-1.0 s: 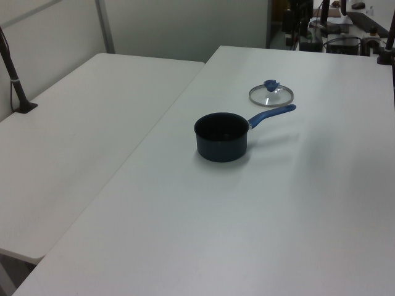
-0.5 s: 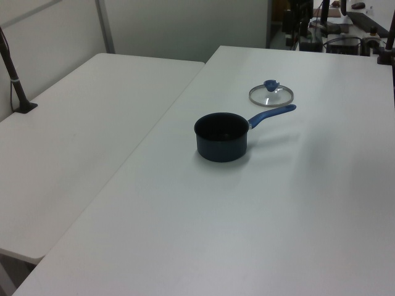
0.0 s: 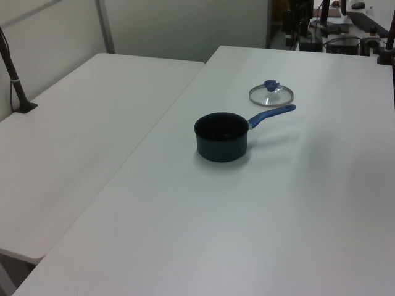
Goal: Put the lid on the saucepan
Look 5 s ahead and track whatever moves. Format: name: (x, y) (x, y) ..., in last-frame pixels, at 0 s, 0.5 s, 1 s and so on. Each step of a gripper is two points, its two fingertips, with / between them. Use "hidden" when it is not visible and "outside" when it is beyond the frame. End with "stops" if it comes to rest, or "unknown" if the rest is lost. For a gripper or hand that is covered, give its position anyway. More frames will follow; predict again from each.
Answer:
glass lid with blue knob: (272, 94) (272, 94) (272, 94) (272, 94) (272, 94) (272, 94) (271, 94) (270, 85) (276, 69) (257, 81) (238, 96)
black robot gripper: (288, 45)/(304, 36) (289, 46)/(304, 36) (281, 51)/(297, 42) (273, 66)/(290, 57) (266, 81)/(284, 73) (263, 90)/(279, 83) (263, 90)/(277, 84) (263, 80)/(276, 74) (268, 64)/(281, 58) (248, 77)/(262, 70) (229, 92)/(243, 84)

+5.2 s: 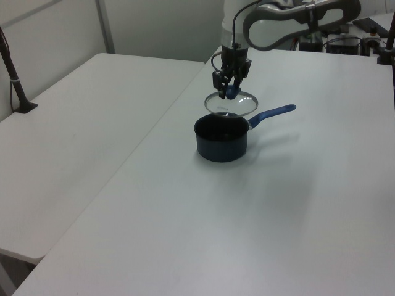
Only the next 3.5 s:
glass lid with blue knob: (231, 102) (226, 113) (224, 120) (222, 124) stops
black robot gripper: (222, 97)/(236, 89) (216, 108)/(231, 99) (214, 116)/(229, 107) (212, 120)/(226, 111) (211, 121)/(226, 111) (212, 110)/(233, 98) (238, 81)/(257, 69) (263, 61)/(279, 50)

